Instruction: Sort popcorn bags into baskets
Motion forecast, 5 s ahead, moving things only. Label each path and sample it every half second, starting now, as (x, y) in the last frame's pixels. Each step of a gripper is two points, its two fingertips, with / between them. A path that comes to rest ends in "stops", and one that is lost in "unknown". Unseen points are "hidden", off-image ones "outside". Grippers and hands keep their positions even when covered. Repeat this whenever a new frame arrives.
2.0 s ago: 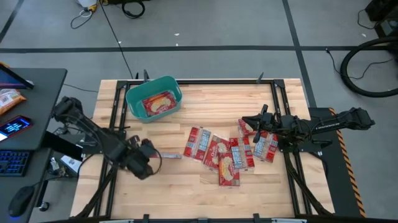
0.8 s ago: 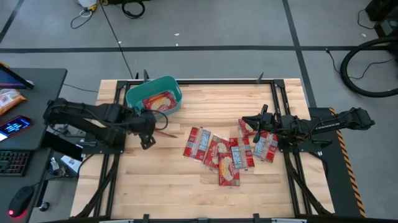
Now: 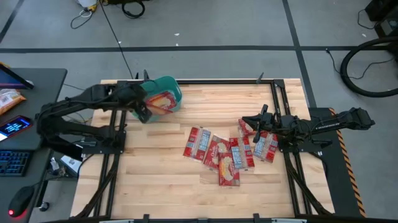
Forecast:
red popcorn bag: (156, 109) (157, 97) (162, 100) (159, 103) stops
robot's left gripper: (147, 104)/(147, 104) (149, 91)/(149, 91) (153, 100)/(153, 100) (144, 106)/(145, 106) (159, 107)/(161, 112) (174, 123)/(175, 128) (183, 141)/(183, 150) (190, 151)/(188, 161) (189, 151)/(186, 160) (187, 153)/(185, 158) (185, 154)/(184, 154)

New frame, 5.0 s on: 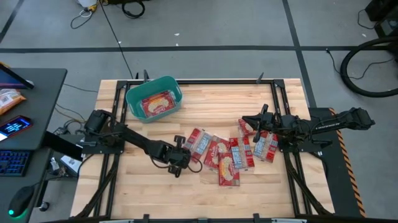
red popcorn bag: (197, 145) (188, 139) (180, 130) (170, 114) (155, 110) (148, 107) stops
robot's left gripper: (185, 154)/(184, 154) (184, 145)/(184, 145) (179, 122)/(179, 122) (167, 108)/(167, 108) (148, 101)/(148, 101) (141, 97)/(141, 97) (132, 96)/(132, 96) (132, 99)/(132, 99) (135, 102)/(135, 102) (140, 101)/(140, 101) (148, 99)/(148, 99)

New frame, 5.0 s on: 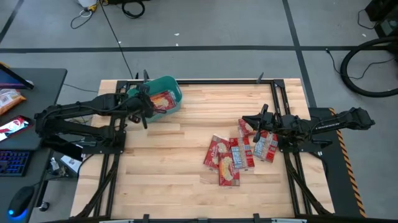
red popcorn bag: (150, 107) (155, 105) (159, 103) stops
robot's left gripper: (148, 99)/(148, 99) (155, 99)/(155, 99) (158, 97)/(158, 99) (167, 105)/(167, 110) (174, 122)/(174, 127) (170, 138)/(170, 142) (174, 137)/(174, 141) (165, 131)/(165, 136) (161, 128)/(161, 132) stops
robot's right gripper: (242, 117)/(242, 116) (242, 117)/(242, 116) (242, 117)/(242, 116) (242, 117)/(242, 116) (242, 117)/(242, 116) (242, 117)/(242, 116) (242, 117)/(242, 116) (242, 117)/(242, 116) (247, 110)/(248, 109) (238, 110)/(238, 110) (220, 118)/(220, 117)

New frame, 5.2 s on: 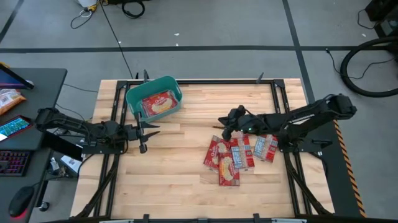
red popcorn bag: (253, 125) (253, 125) (253, 125) (253, 125) (253, 124) (249, 123) (231, 123) (207, 123) (192, 119) (168, 114) (157, 105)
robot's left gripper: (160, 127)/(161, 131) (160, 127)/(161, 132) (160, 127)/(161, 132) (160, 127)/(161, 132) (160, 127)/(161, 132) (160, 127)/(161, 132) (160, 126)/(161, 130) (160, 126)/(161, 131) (160, 135)/(160, 140) (156, 151)/(154, 155) (155, 150)/(154, 154)
robot's right gripper: (218, 120)/(218, 119) (230, 124)/(233, 121) (248, 136)/(251, 130) (258, 138)/(259, 131) (257, 135)/(258, 130) (251, 132)/(251, 132) (235, 127)/(235, 127) (215, 125)/(215, 125) (201, 122)/(201, 122) (175, 110)/(175, 110) (165, 97)/(165, 97)

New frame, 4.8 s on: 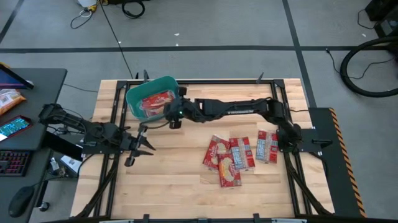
robot's left gripper: (156, 150)/(154, 155) (156, 150)/(154, 155) (156, 148)/(155, 153) (157, 147)/(155, 152) (157, 148)/(156, 152) (158, 145)/(157, 149) (159, 139)/(158, 143) stops
robot's right gripper: (166, 103)/(166, 103) (165, 99)/(166, 97) (171, 110)/(172, 103) (198, 126)/(199, 119) (221, 137)/(223, 130) (234, 146)/(236, 139) (237, 151)/(241, 145) (245, 158)/(249, 152) (245, 161)/(248, 155) (242, 164)/(245, 158) (243, 164)/(246, 158)

